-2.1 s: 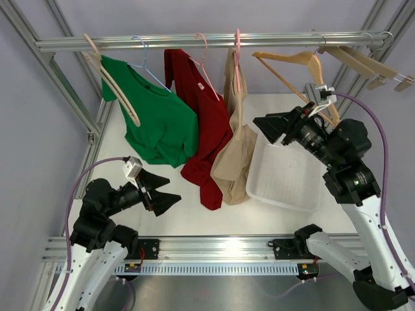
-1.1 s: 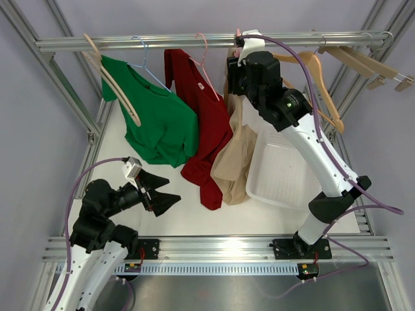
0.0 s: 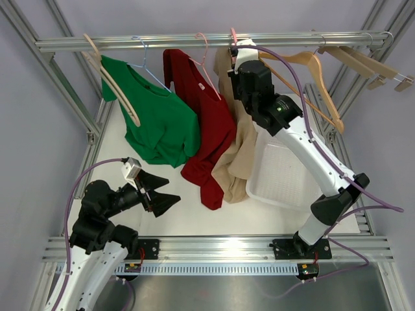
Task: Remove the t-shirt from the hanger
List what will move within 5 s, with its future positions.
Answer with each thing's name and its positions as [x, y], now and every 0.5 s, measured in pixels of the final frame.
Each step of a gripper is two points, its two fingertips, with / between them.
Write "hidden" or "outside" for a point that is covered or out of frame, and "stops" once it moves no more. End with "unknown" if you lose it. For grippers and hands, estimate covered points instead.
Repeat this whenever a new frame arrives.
beige t-shirt: [235, 137] [240, 127] [246, 147] [243, 155] [244, 155] [243, 155] [241, 155] [238, 151] [234, 144] [229, 137] [228, 135]
thick pink plastic hanger: [233, 68] [242, 67] [251, 103] [244, 123] [247, 122] [246, 123] [243, 121] [236, 114] [228, 104] [225, 98] [230, 97]
robot's left gripper: [169, 181]/[180, 196] [169, 180]/[181, 194] [169, 159]/[178, 170] [218, 141]/[225, 144] [241, 123]/[248, 124] [242, 119]/[250, 115] [244, 118]/[248, 115] [246, 123]/[246, 122] [229, 91]/[229, 89] [229, 89]/[229, 88] [234, 86]/[235, 84]
robot's right gripper: [239, 80]/[240, 80] [248, 80]/[249, 80] [254, 124]/[255, 123] [245, 141]/[247, 140] [250, 141]/[251, 141] [249, 144]/[251, 144] [245, 145]/[246, 144] [233, 153]/[250, 147] [233, 178]/[250, 166] [229, 180]/[238, 174] [234, 182]/[236, 181]

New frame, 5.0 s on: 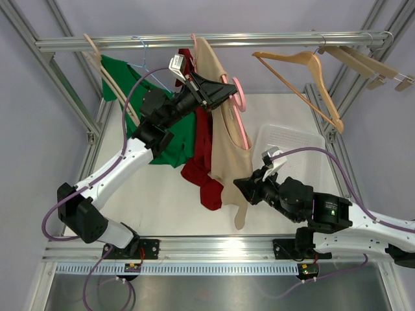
beige t-shirt: [228, 135] [233, 133] [230, 137] [230, 136] [232, 131] [235, 131] [239, 150] [214, 164] [213, 172] [213, 172] [239, 139]
thick pink plastic hanger: [230, 97] [231, 94] [224, 97] [223, 98] [228, 96] [225, 117] [204, 176] [185, 212] [183, 217] stops
robot's left gripper: [234, 86]/[234, 84] [232, 80]/[232, 78] [224, 89]/[223, 88] [223, 89]/[222, 87] [224, 75]/[223, 73] [241, 78]/[240, 76] [211, 160]/[209, 160] [195, 206]/[193, 207] [192, 214]/[190, 215] [191, 213]/[189, 214] [189, 217]/[187, 219]
robot's right gripper: [234, 181]/[236, 180] [234, 192]/[244, 185] [252, 177]/[265, 171] [248, 178]/[250, 177] [251, 185]/[251, 185] [251, 184]/[251, 184] [263, 142]/[263, 142] [219, 153]/[224, 146] [198, 178]/[202, 157] [194, 170]/[194, 170] [236, 109]/[236, 109]

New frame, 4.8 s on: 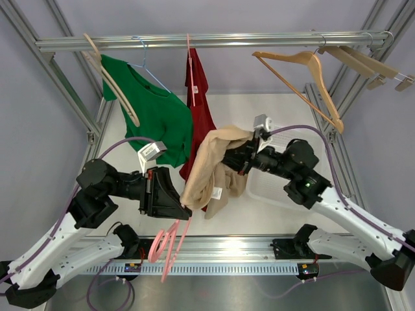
beige t-shirt: [217, 168] [265, 107] [296, 101] [320, 67] [309, 135] [314, 143] [309, 124] [289, 153] [279, 170] stops
thick pink plastic hanger: [182, 218] [179, 215] [183, 211] [193, 198] [202, 192] [206, 189] [208, 189] [216, 181] [229, 167] [245, 131] [253, 112]
red t-shirt: [200, 132] [203, 140] stops
robot's left gripper: [191, 213]/[190, 215] [185, 221]/[184, 223] [191, 215]/[190, 216] [203, 198]/[203, 199] [212, 190]/[212, 190] [218, 186]/[218, 186] [219, 185]/[218, 185] [222, 180]/[221, 180] [239, 157]/[239, 156] [251, 117]/[252, 116] [258, 91]/[259, 88]
robot's right gripper: [212, 152]/[212, 152] [281, 61]/[281, 61] [316, 30]/[316, 30] [372, 6]/[372, 6] [316, 73]/[316, 73] [330, 94]/[330, 94] [337, 61]/[337, 61] [297, 138]/[297, 138] [281, 154]/[301, 163] [275, 157]/[293, 154] [265, 158]/[279, 147]

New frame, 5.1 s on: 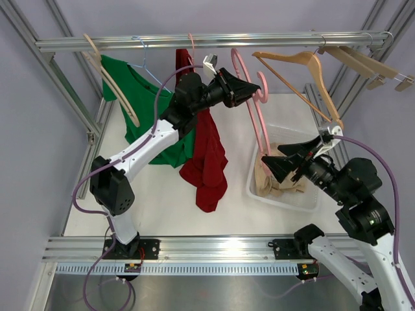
thick pink plastic hanger: [255, 109] [255, 109] [251, 105] [258, 90] [252, 81] [255, 80] [251, 78] stops
thin pink wire hanger: [194, 70] [194, 70] [194, 70] [194, 70] [194, 70] [194, 70] [194, 70] [194, 70] [194, 70] [190, 70] [194, 88]
robot's left gripper: [258, 89]/[259, 86] [258, 90]/[259, 88] [242, 114]/[247, 105] [195, 158]/[209, 170] [171, 186]/[188, 199] [169, 186]/[186, 198] [167, 184]/[185, 196] [162, 181]/[181, 192] [161, 181]/[180, 191] [168, 172]/[187, 179] [185, 142]/[203, 146]
robot's right gripper: [263, 156]/[278, 145] [262, 153]/[263, 153] [268, 153]/[269, 153] [263, 126]/[264, 125] [258, 114]/[259, 114] [256, 114]/[266, 113] [253, 116]/[273, 112] [200, 121]/[215, 115] [203, 116]/[213, 112] [208, 112]/[208, 112] [215, 114]/[216, 114]

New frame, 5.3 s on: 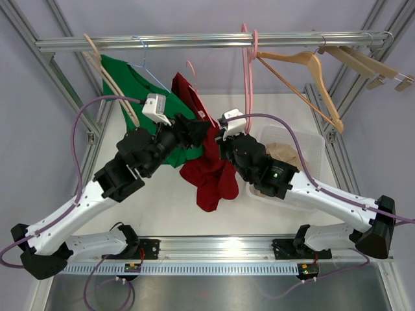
red t-shirt: [207, 152] [207, 149] [207, 148] [205, 145] [202, 139] [199, 133] [200, 136] [204, 143] [204, 150] [203, 158] [205, 168]
thin pink wire hanger: [197, 98] [200, 100] [200, 100] [201, 99] [197, 96] [193, 92] [199, 90] [196, 101] [184, 135] [169, 179] [165, 198]
robot's left gripper: [195, 120]/[209, 121] [206, 110]/[215, 110] [207, 118]/[215, 117] [213, 117]/[214, 117] [203, 116]/[203, 116] [204, 114]/[204, 114] [206, 100]/[206, 100] [204, 86]/[205, 86] [178, 149]/[178, 149] [164, 208]/[164, 209] [160, 221]/[160, 221]
robot's right gripper: [217, 135]/[218, 135] [219, 141]/[220, 141] [218, 141]/[219, 140] [216, 142]/[216, 142] [206, 159]/[226, 149] [204, 183]/[214, 176] [211, 193]/[211, 193] [216, 194]/[216, 194] [219, 141]/[219, 141] [209, 135]/[209, 135] [195, 153]/[208, 138]

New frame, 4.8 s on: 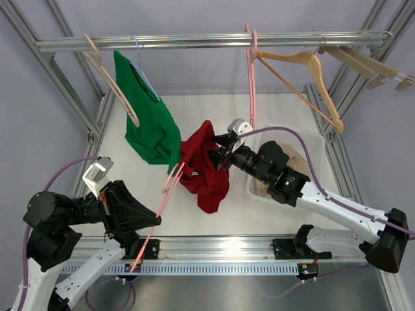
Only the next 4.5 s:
red t-shirt: [205, 167] [204, 168] [213, 144] [244, 126] [299, 150] [294, 132] [292, 144] [283, 167] [283, 174] [282, 174]
thin pink wire hanger: [165, 198] [164, 198] [167, 193] [151, 179] [159, 168] [164, 163] [168, 161] [174, 156] [184, 147] [192, 139]
green t-shirt: [148, 117] [148, 117] [153, 118] [155, 119] stops
robot's left gripper: [160, 219]/[160, 220] [159, 222]/[159, 222] [160, 221]/[160, 222] [151, 197]/[152, 197] [162, 186]/[162, 186] [167, 183]/[167, 183] [169, 181]/[169, 181] [176, 174]/[176, 174] [187, 161]/[187, 162] [196, 149]/[197, 149]
robot's right gripper: [200, 150]/[211, 137] [196, 147]/[196, 147] [225, 95]/[225, 95] [260, 86]/[260, 86] [320, 89]/[320, 89] [328, 69]/[328, 69] [333, 87]/[333, 87] [293, 155]/[293, 155] [298, 163]/[304, 169] [305, 149]/[319, 158]

